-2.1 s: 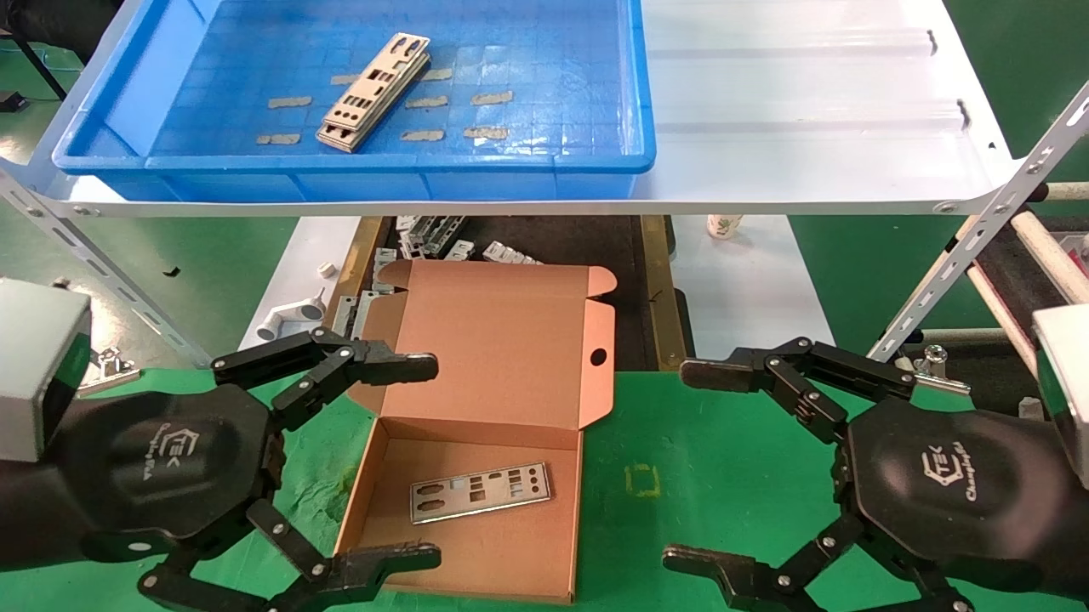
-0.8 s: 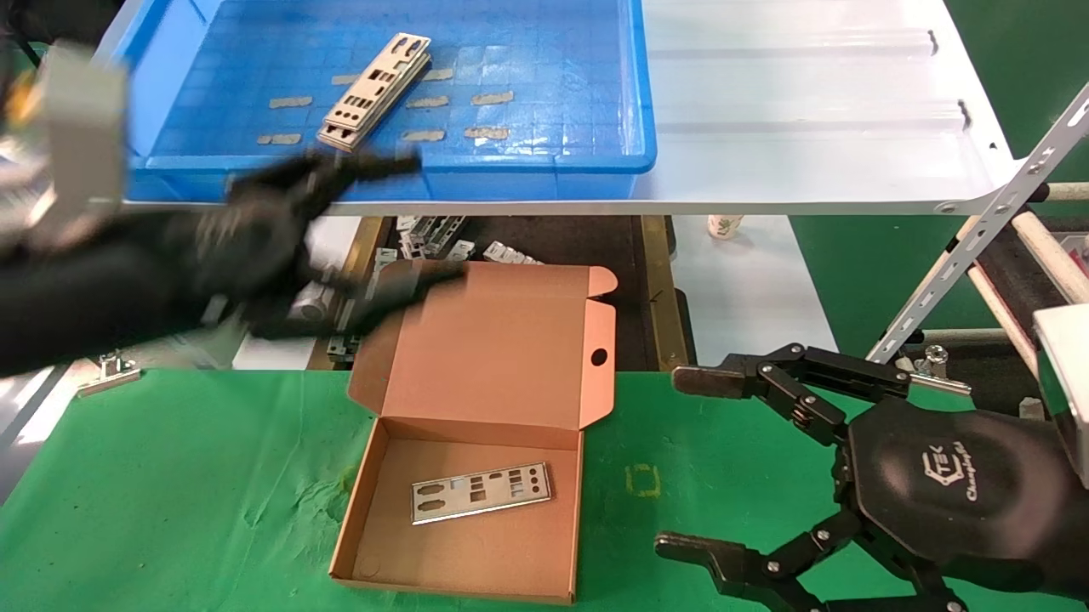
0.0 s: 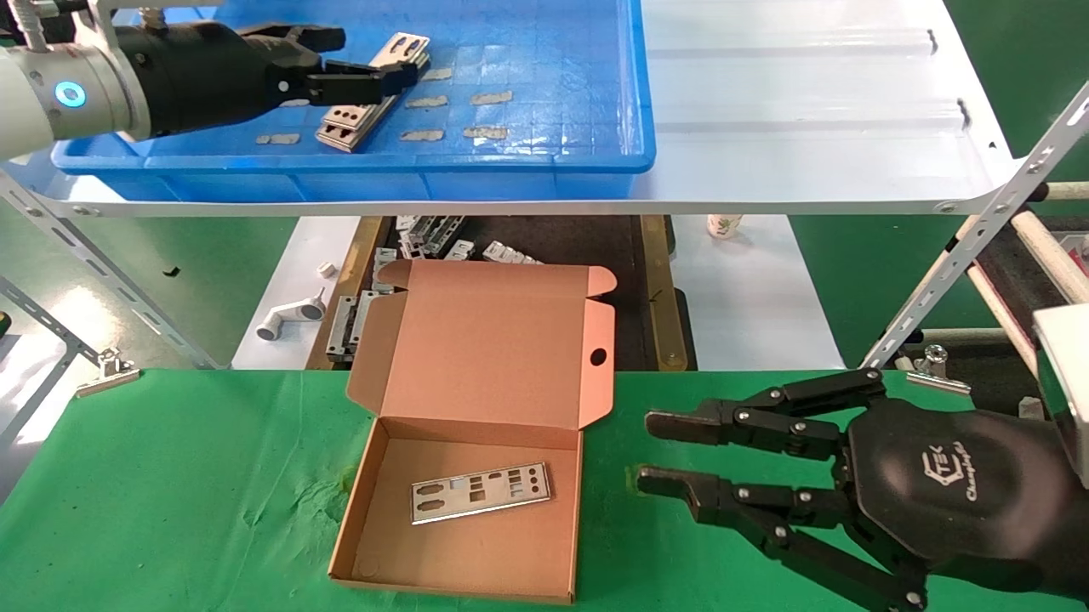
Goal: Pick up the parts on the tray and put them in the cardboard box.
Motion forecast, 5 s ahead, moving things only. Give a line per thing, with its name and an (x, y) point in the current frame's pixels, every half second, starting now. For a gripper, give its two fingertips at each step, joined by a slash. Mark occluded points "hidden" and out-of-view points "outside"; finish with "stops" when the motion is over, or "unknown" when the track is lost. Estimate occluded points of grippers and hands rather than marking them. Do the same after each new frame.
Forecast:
metal I/O shield plate: (376, 87) (376, 87) (377, 87) (379, 84) (369, 62) (408, 31) (471, 226) (472, 500) (483, 490) stops
left gripper: (344, 37)/(415, 73) (348, 52)/(418, 82) (358, 61)/(418, 86) (366, 70)/(406, 86) (359, 46)/(395, 61) (392, 10)/(423, 40) (448, 190)/(451, 260) (470, 453)/(453, 531) (499, 462)/(493, 512) (493, 459)/(488, 512) (495, 384)/(493, 474)
right gripper: (647, 423)/(638, 479) (644, 440)/(641, 461) stops

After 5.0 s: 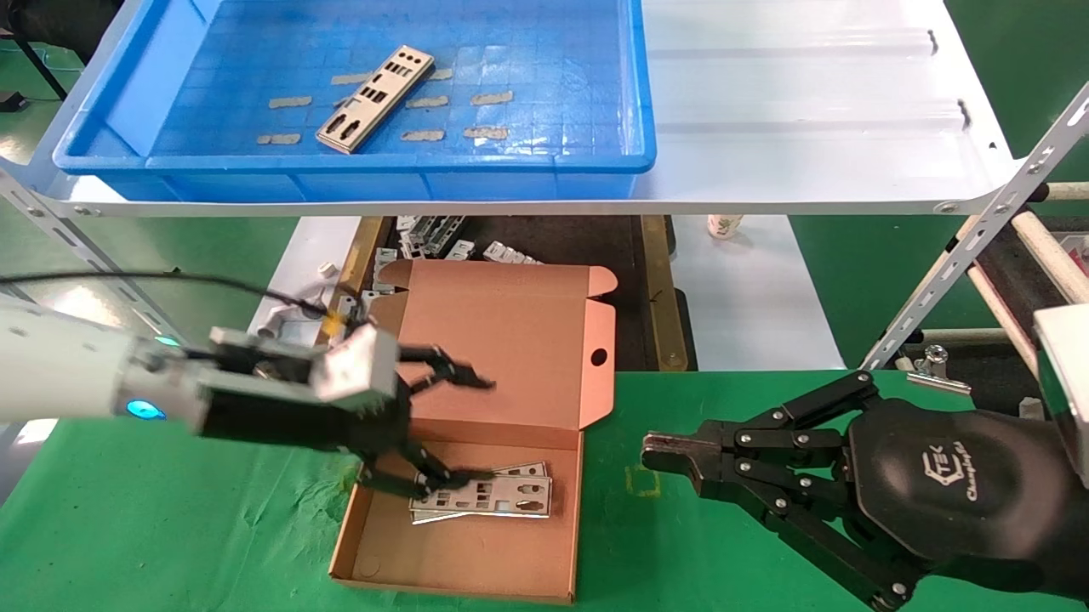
left gripper: (495, 384)/(493, 474) (492, 367)/(499, 480) (481, 355)/(493, 484) (465, 349)/(479, 493) (443, 361)/(450, 538) (433, 371)/(435, 569) (435, 369)/(437, 562) stops
right gripper: (643, 444)/(642, 457) (643, 439)/(640, 462) (653, 414)/(643, 494) (665, 386)/(650, 531) (678, 374)/(661, 552) stops

